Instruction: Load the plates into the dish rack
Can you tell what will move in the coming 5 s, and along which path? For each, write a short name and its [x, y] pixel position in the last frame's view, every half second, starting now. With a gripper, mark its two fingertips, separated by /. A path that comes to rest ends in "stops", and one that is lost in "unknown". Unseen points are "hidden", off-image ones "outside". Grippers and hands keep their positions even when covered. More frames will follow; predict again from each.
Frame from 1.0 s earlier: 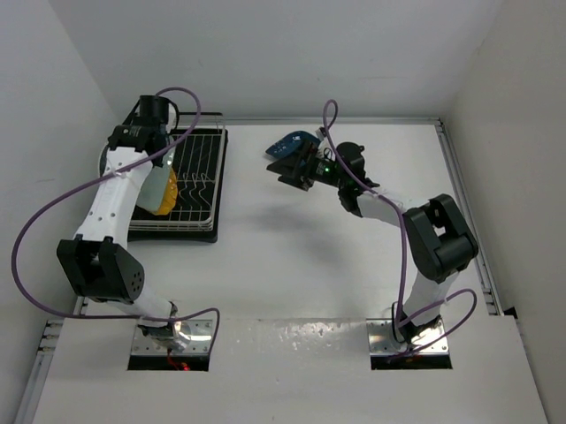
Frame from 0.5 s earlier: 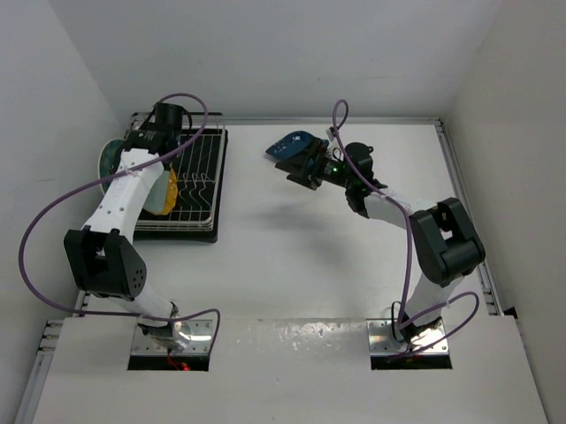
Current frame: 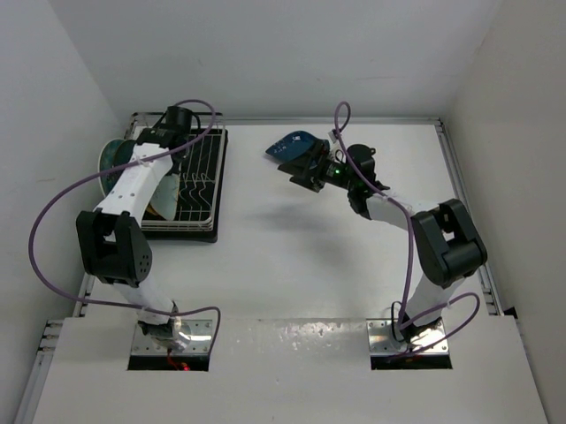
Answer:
dark blue leaf-shaped plate: [297, 149] [297, 149] [297, 149] [293, 149] [288, 179] [265, 196] [265, 195] [258, 190] [199, 142] [179, 167] [178, 181]
left gripper: [171, 172]/[177, 173] [170, 168]/[180, 170] [167, 160]/[181, 162] [167, 155]/[184, 158] [214, 166]/[229, 169] [248, 177]/[264, 180] [244, 174]/[251, 177] [234, 173]/[240, 175] [175, 133]/[181, 134] [173, 153]/[179, 154] [181, 169]/[188, 170]
right gripper: [278, 168]/[290, 180] [308, 154]/[321, 170] [321, 149]/[333, 165] [317, 155]/[321, 159] [312, 179]/[315, 183] [292, 186]/[295, 191] [287, 184]/[291, 188] [284, 183]/[288, 187] [278, 169]/[286, 173] [279, 169]/[296, 177] [284, 168]/[302, 177]

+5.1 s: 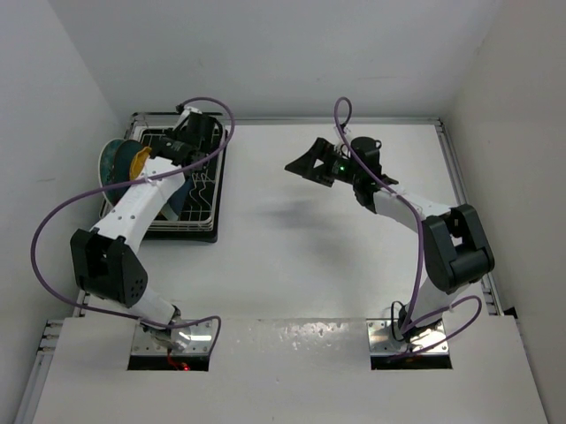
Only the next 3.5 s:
dark blue leaf-shaped plate: [180, 184] [183, 186] [183, 187] [192, 188] stops
left gripper: [184, 172]/[190, 173] [186, 176]/[193, 176] [187, 178]/[194, 179] [194, 184]/[200, 184] [190, 180]/[202, 181] [154, 158]/[172, 158] [159, 262]/[171, 270] [167, 270]/[179, 280]
right gripper: [285, 168]/[302, 177] [286, 169]/[305, 177] [290, 168]/[307, 178] [290, 168]/[309, 178] [293, 170]/[311, 179] [296, 175]/[319, 182] [320, 189]/[334, 199] [335, 224]/[348, 234]

